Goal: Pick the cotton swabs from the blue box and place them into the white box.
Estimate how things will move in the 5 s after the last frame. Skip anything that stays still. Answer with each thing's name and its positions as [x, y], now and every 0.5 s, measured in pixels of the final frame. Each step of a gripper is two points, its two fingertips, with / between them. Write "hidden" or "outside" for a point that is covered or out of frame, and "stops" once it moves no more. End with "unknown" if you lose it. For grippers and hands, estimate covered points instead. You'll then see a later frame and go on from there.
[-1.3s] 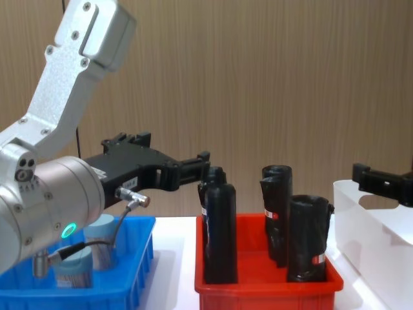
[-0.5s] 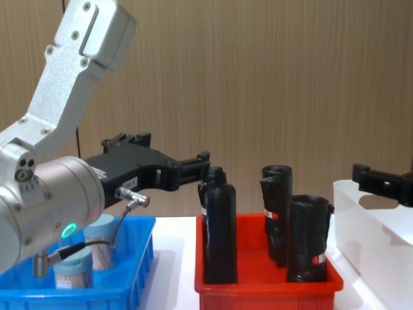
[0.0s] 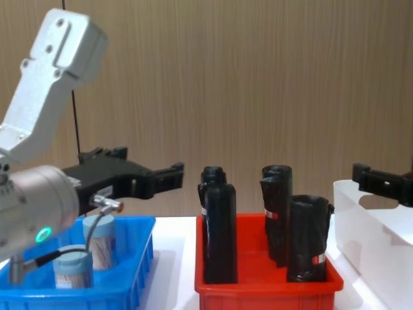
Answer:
clear swab jar with blue lid: [73, 273] [73, 273] [73, 273] [73, 273] [73, 273] [71, 272] [73, 267] [92, 243] [124, 220] [159, 207] [198, 206]
left gripper: [123, 153]/[179, 169] [98, 183]/[152, 195] [74, 213]/[124, 221] [53, 239]/[99, 243] [52, 249]/[97, 252] [60, 254]/[92, 258] [65, 250]/[92, 254] [83, 223]/[111, 228] [117, 198]/[141, 205] [153, 182]/[174, 190] [191, 179]/[209, 188]

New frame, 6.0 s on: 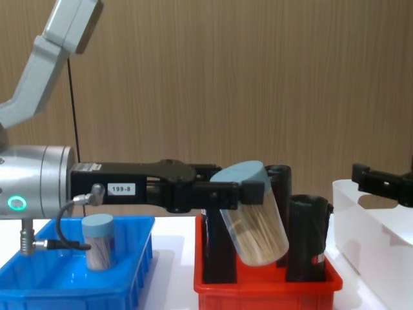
clear swab jar with blue lid: [250, 213] [255, 214] [257, 215] [257, 215] [257, 215] [257, 215] [257, 215] [257, 215] [256, 214] [257, 211] [264, 206]
left gripper: [245, 181]/[258, 192] [249, 182]/[263, 193] [250, 182]/[264, 194] [250, 182]/[265, 194] [250, 182]/[265, 194] [250, 182]/[265, 194] [250, 182]/[265, 194] [250, 182]/[265, 194] [249, 181]/[264, 193] [244, 176]/[267, 197] [243, 175]/[267, 198]
right gripper: [356, 172]/[412, 161] [351, 181]/[405, 164] [351, 197]/[396, 174] [349, 211]/[382, 185] [324, 217]/[348, 189] [294, 232]/[317, 199] [264, 246]/[286, 209] [252, 258]/[271, 219] [250, 256]/[263, 227] [253, 252]/[264, 226] [258, 247]/[271, 221]

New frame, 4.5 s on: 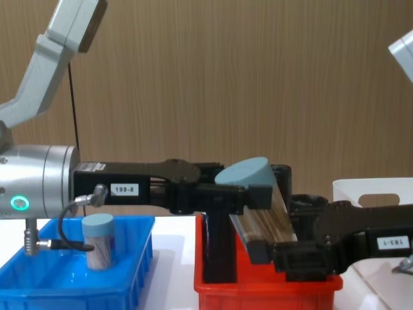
clear swab jar with blue lid: [257, 211] [264, 206] [295, 190] [348, 170] [398, 156] [412, 169] [412, 232] [412, 242] stops
left gripper: [244, 176]/[267, 197] [243, 175]/[267, 198] [242, 175]/[267, 198] [242, 175]/[267, 198] [242, 175]/[267, 198] [242, 175]/[267, 198] [242, 175]/[267, 198] [240, 177]/[269, 200] [233, 177]/[270, 201] [221, 174]/[263, 198] [206, 168]/[253, 192]
right gripper: [253, 252]/[264, 226] [258, 247]/[271, 221] [288, 230]/[301, 207] [338, 204]/[353, 188] [385, 184]/[405, 174] [412, 185]/[412, 176] outside [409, 196]/[412, 187] [388, 197]/[412, 186] [370, 188]/[412, 176] [358, 178]/[412, 166]

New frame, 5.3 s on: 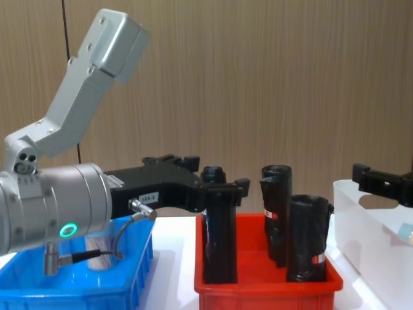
black garbage bag roll: [308, 248] [308, 248] [308, 248] [308, 248] [308, 248] [308, 248] [308, 248] [308, 247] [308, 246] [311, 222] [314, 192]
left gripper: [196, 163]/[245, 187] [174, 153]/[228, 174] [152, 141]/[210, 161] [147, 139]/[206, 158] stops
right gripper: [357, 172]/[412, 161] [357, 172]/[412, 161] [357, 172]/[412, 161] [356, 172]/[412, 161] [340, 186]/[396, 173] [321, 203]/[374, 189] [303, 220]/[353, 204] [298, 223]/[338, 209] [297, 222]/[326, 211] [302, 194]/[328, 186] [308, 159]/[334, 153]

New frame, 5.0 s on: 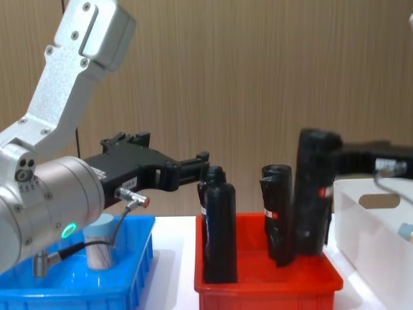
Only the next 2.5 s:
black garbage bag roll: [314, 192] [356, 143] [402, 139] [412, 161] hidden hidden
right gripper: [308, 159]/[334, 153] [354, 110]/[377, 105] [400, 107]/[412, 103] [412, 133]/[412, 128] [412, 154]/[412, 149] [412, 167]/[412, 161]

